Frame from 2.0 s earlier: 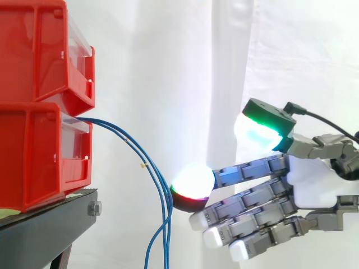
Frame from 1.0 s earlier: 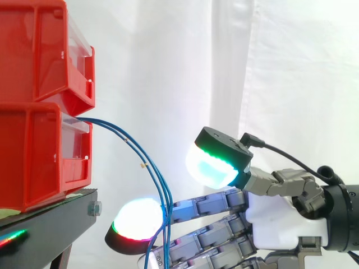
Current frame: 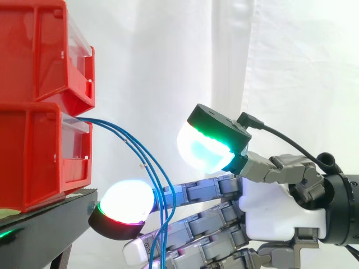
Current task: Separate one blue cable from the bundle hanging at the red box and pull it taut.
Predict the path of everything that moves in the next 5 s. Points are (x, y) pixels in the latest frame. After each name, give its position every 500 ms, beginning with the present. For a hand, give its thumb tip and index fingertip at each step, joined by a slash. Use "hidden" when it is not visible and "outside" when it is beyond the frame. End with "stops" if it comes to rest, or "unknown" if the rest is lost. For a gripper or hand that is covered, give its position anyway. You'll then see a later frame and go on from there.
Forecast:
blue cable with yellow tag: (149, 171) (175, 159) (199, 148) (211, 140) (212, 138) (208, 138) (205, 141) (209, 143) (209, 143) (209, 142) (208, 139)
plain blue cable: (154, 170) (184, 165) (211, 159) (221, 149) (219, 147) (216, 149) (211, 150) (218, 151) (220, 151) (219, 150) (217, 149)
blue cable with bent end: (165, 174) (181, 159) (197, 145) (207, 131) (207, 126) (203, 127) (196, 129) (196, 132) (179, 151) (159, 173) (157, 173)
five-fingered robot hand: (183, 142)/(111, 196) (184, 127)/(134, 163) (185, 113)/(155, 134) (183, 98)/(162, 120) (182, 100)/(162, 116) (184, 106)/(162, 118) (188, 114)/(163, 123) (190, 99)/(168, 126) (192, 105)/(171, 127) (195, 119)/(174, 128) (188, 96)/(172, 128)

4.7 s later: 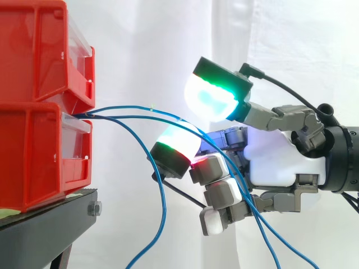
blue cable with yellow tag: (208, 140) (208, 138) (208, 137) (209, 138) (210, 141) (206, 146) (207, 143) (201, 146) (194, 150) (191, 149) (196, 142)
plain blue cable: (217, 149) (217, 150) (216, 150) (217, 152) (218, 156) (219, 157) (216, 157) (207, 160) (201, 161) (198, 160) (199, 158)
five-fingered robot hand: (190, 99)/(173, 129) (187, 94)/(172, 127) (184, 90)/(171, 126) (182, 92)/(171, 127) (181, 98)/(171, 130) (177, 120)/(169, 134) (179, 99)/(169, 133) (177, 104)/(165, 140) (175, 120)/(162, 146) (172, 127)/(160, 144) (172, 106)/(161, 134)

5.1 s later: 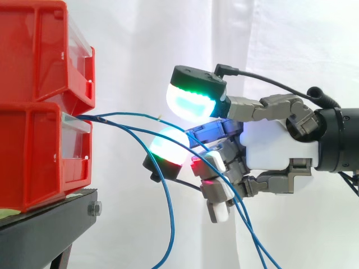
blue cable with yellow tag: (197, 141) (201, 141) (201, 141) (202, 141) (200, 139) (199, 138) (198, 137) (197, 137) (201, 132) (214, 127) (227, 132)
plain blue cable: (201, 158) (204, 157) (204, 157) (204, 158) (198, 159) (193, 160) (191, 162) (190, 162) (196, 159) (213, 155) (226, 154)
blue cable with bent end: (159, 170) (157, 170) (157, 170) (157, 170) (157, 170) (156, 170) (156, 170) (155, 170) (153, 170) (151, 172) (149, 172)
five-fingered robot hand: (172, 105)/(162, 133) (177, 119)/(170, 134) (176, 119)/(169, 134) (176, 119)/(169, 134) (178, 114)/(169, 133) (180, 108)/(169, 132) (177, 115)/(169, 132) (176, 119)/(169, 131) (176, 114)/(171, 125) (179, 108)/(175, 117) (184, 113)/(180, 121)

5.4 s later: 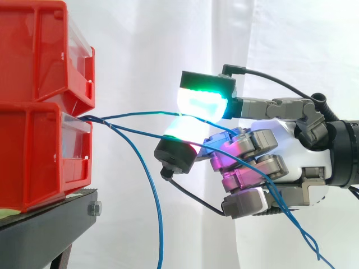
blue cable with yellow tag: (227, 129) (227, 129) (220, 135) (212, 144) (209, 145) (209, 137) (211, 128) (213, 130) (214, 131) stops
plain blue cable: (227, 154) (224, 156) (216, 161) (208, 167) (202, 168) (209, 161) (218, 154) (221, 155) (220, 154) (219, 155) (218, 157)
blue cable with bent end: (148, 172) (144, 173) (145, 174) (147, 175) (148, 174) (151, 173) (155, 173) stops
five-fingered robot hand: (184, 110)/(180, 119) (186, 103)/(180, 121) (187, 102)/(179, 128) (188, 103)/(179, 136) (186, 112)/(177, 145) (181, 109)/(172, 132) (176, 104)/(167, 115) (175, 107)/(167, 116) (175, 108)/(168, 117) (175, 110)/(169, 118) (176, 113)/(169, 120)

